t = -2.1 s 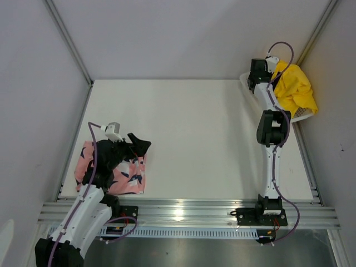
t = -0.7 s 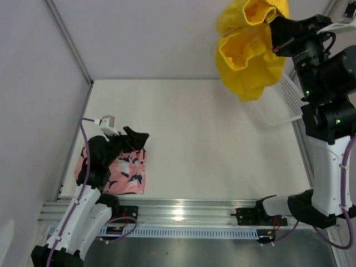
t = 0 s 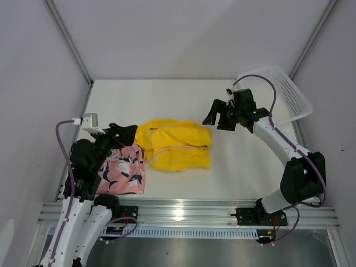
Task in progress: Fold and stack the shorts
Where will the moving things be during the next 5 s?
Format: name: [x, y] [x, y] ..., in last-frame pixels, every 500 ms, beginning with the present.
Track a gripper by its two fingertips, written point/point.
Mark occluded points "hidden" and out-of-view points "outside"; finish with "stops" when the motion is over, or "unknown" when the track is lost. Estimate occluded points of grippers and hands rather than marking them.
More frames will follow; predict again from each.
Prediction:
yellow shorts: [175, 144] [179, 144] [178, 144] [177, 143] [177, 143] [177, 143] [177, 142] [173, 140] [172, 139] [172, 139] [189, 127]
robot's left gripper: [120, 127]/[136, 125] [132, 134]/[147, 132] [132, 136]/[147, 132] [133, 135]/[147, 132] [134, 135]/[149, 131] [132, 134]/[147, 130] [131, 133]/[146, 128] [130, 133]/[146, 128] [130, 133]/[146, 128] [131, 133]/[146, 129] [137, 132]/[152, 129]
robot's right gripper: [203, 123]/[216, 127] [207, 133]/[221, 134] [213, 144]/[222, 146] [218, 116]/[218, 116] [217, 94]/[223, 100] [206, 142]/[223, 141] [207, 146]/[223, 144] [204, 136]/[208, 136] [196, 133]/[202, 133] [199, 130]/[199, 130] [219, 83]/[219, 83]

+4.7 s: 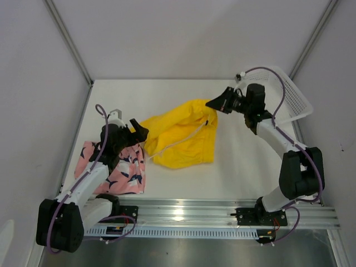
yellow shorts: [180, 135] [198, 119] [203, 115] [204, 116] [204, 116] [203, 115] [199, 115] [190, 124] [185, 136] [188, 136] [188, 132]
robot's left gripper: [132, 135]/[147, 130] [141, 131]/[155, 128] [158, 105]/[172, 109] [152, 108]/[166, 117] [156, 112]/[166, 121] [162, 112]/[162, 112] [155, 105]/[155, 105] [129, 91]/[129, 91] [122, 90]/[122, 90] [148, 105]/[148, 105] [127, 97]/[146, 96]
robot's right gripper: [207, 104]/[207, 104] [221, 86]/[221, 86] [221, 89]/[221, 89] [222, 88]/[222, 88] [222, 88]/[222, 88] [222, 88]/[222, 88] [221, 89]/[221, 89] [230, 93]/[230, 93] [239, 102]/[239, 102] [222, 95]/[223, 96] [226, 93]/[238, 102]

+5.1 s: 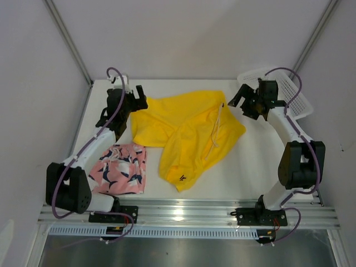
yellow shorts: [188, 132] [187, 132] [187, 132] [186, 132] [188, 130] [193, 117] [194, 119] stops
robot's left gripper: [126, 99]/[145, 97] [138, 124]/[153, 121] [165, 151]/[180, 154] [160, 167]/[175, 172] [161, 155]/[161, 155] [147, 109]/[147, 109] [130, 113]/[145, 108] [143, 134]/[157, 130] [149, 149]/[162, 142] [151, 157]/[160, 146] [155, 146]/[155, 146]
robot's right gripper: [230, 105]/[243, 113] [238, 124]/[250, 133] [234, 129]/[236, 130] [234, 130]/[235, 130] [240, 133]/[241, 133] [236, 142]/[237, 143] [230, 149]/[241, 155] [237, 140]/[246, 147] [235, 137]/[242, 143] stops

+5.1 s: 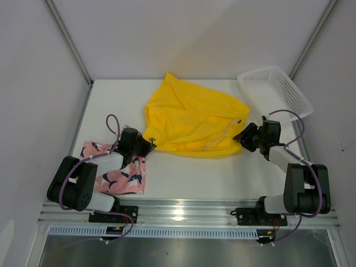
yellow shorts: [194, 120] [195, 121] [195, 124] [191, 131] [181, 133] [178, 134] stops
robot's left gripper: [155, 145]/[155, 145] [148, 133]/[148, 133] [139, 119]/[139, 119] [132, 122]/[132, 122] [122, 121]/[122, 121] stops
robot's right gripper: [234, 138]/[240, 143] [231, 144]/[231, 144] [227, 153]/[227, 153] [218, 162]/[219, 161] [209, 170]/[214, 169] [198, 181]/[204, 181] [193, 169]/[199, 170] [193, 172]/[199, 173] [194, 173]/[200, 175] [195, 174]/[201, 176] [192, 172]/[197, 174]

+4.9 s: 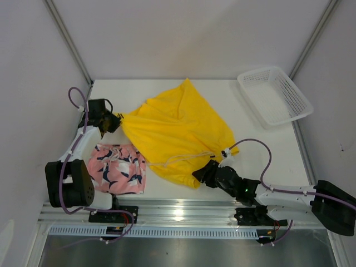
yellow shorts: [178, 134] [176, 135] [176, 143] [168, 137] [160, 130] [154, 125] [148, 120] [142, 115] [156, 114] [168, 101] [177, 79]
robot's left gripper: [120, 123]/[120, 123] [120, 123]/[120, 123] [119, 121]/[119, 121] [120, 117]/[120, 117] [100, 86]/[100, 86] [53, 81]/[53, 81] [38, 54]/[38, 54] outside [57, 65]/[57, 65] [100, 66]/[100, 66] [103, 35]/[103, 35]
robot's right gripper: [193, 173]/[199, 175] [188, 174]/[188, 174] [185, 190]/[185, 190] [198, 171]/[198, 171] [202, 143]/[202, 143] [209, 145]/[209, 145] [209, 93]/[209, 93] [234, 87]/[234, 87] [220, 50]/[220, 50] [216, 30]/[216, 30] [239, 24]/[239, 24]

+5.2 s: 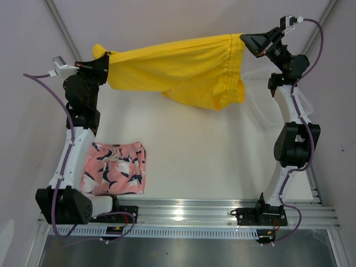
yellow shorts: [181, 70] [169, 88] [165, 74] [169, 73] [172, 103] [164, 137] [160, 138] stops
robot's left gripper: [105, 55]/[105, 55] [56, 46]/[56, 46] [95, 43]/[95, 43] [95, 25]/[95, 25] [117, 122]/[117, 122] [98, 127]/[98, 127] [97, 120]/[97, 118] [98, 118]/[106, 103] [149, 143]/[166, 138] [158, 172]/[177, 176] [154, 177]/[174, 182]
robot's right gripper: [242, 35]/[242, 35] [256, 35]/[256, 35] [234, 25]/[234, 25] [242, 9]/[242, 9] [211, 126]/[211, 126] [187, 172]/[187, 172] [170, 201]/[180, 186] [197, 164]/[211, 162] [207, 160]/[217, 162] [206, 165]/[217, 164] [206, 163]/[218, 162]

